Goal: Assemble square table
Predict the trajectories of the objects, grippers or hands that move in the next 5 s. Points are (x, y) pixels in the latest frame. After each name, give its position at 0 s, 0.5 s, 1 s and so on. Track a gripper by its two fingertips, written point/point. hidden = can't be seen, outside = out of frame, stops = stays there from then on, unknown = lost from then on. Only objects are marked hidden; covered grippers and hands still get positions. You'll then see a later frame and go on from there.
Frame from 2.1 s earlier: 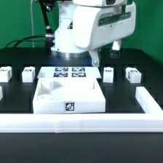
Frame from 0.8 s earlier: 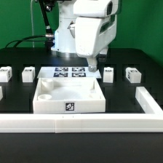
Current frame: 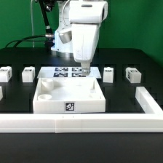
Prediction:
white square tabletop: (69, 94) (69, 94) (69, 94) (69, 94) (69, 94) (69, 94) (70, 95) (81, 96) (104, 99) (110, 102) (111, 103)
gripper: (86, 73)/(89, 65) (84, 75)/(85, 66) (78, 78)/(75, 69) (73, 81)/(72, 72) (71, 88)/(69, 78) (70, 84)/(70, 82) (70, 83)/(70, 82) (81, 83)/(81, 82) (103, 87)/(103, 86) (108, 91)/(108, 90) (108, 92)/(107, 89)

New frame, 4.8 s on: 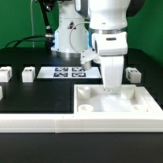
gripper: (108, 91)/(108, 90) (109, 95)/(106, 86) (109, 95)/(107, 84) (111, 76)/(116, 69) (108, 76)/(118, 70) (108, 71)/(128, 67) (109, 70)/(132, 68) (130, 68)/(151, 65) (129, 67)/(150, 65) (124, 68)/(145, 67) (124, 68)/(144, 67)

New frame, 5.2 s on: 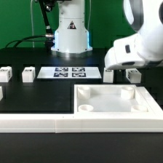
white table leg: (133, 75) (133, 75) (133, 75) (133, 74) (133, 68) (133, 63) (137, 60) (141, 56) (145, 56) (145, 56) (144, 62)
gripper: (124, 70)/(144, 68) (123, 75)/(143, 73) (125, 75)/(141, 74) (129, 75)/(137, 74) (129, 67)/(138, 66) (129, 64)/(138, 63) (132, 59)/(142, 58) (135, 57)/(146, 56) (139, 55)/(150, 53) (139, 54)/(151, 52) (137, 61)/(149, 59)

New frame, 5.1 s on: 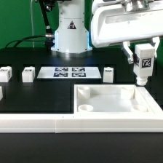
white table leg: (144, 64) (142, 66) (142, 76) (141, 87) (141, 91) (141, 92) stops
gripper: (136, 63)/(148, 61) (134, 64)/(147, 62) (135, 76)/(148, 74) (133, 84)/(146, 83) (133, 90)/(146, 88) (134, 90)/(147, 88) (132, 90)/(149, 88) (126, 91)/(155, 88) (128, 73)/(159, 69) (129, 83)/(160, 78) (127, 85)/(158, 78)

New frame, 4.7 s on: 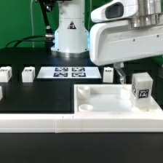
white table leg: (141, 93) (141, 93) (141, 93) (141, 93) (141, 93) (139, 91) (139, 91) (139, 90) (138, 90) stops
gripper: (129, 83)/(160, 77) (124, 85)/(155, 79) (125, 86)/(156, 81) (130, 85)/(153, 81) (133, 85)/(148, 82) (132, 82)/(147, 82) (134, 80)/(147, 83) (139, 80)/(148, 84) (136, 78)/(154, 86) (129, 80)/(160, 85) (126, 84)/(158, 83)

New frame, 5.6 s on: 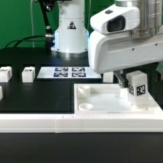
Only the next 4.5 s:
gripper: (126, 87)/(155, 80) (133, 85)/(146, 82) (132, 84)/(147, 84) (134, 83)/(147, 86) (136, 83)/(147, 87) (130, 82)/(158, 88) (128, 84)/(160, 85) (131, 86)/(162, 83) (129, 89)/(155, 82) (136, 87)/(148, 84)

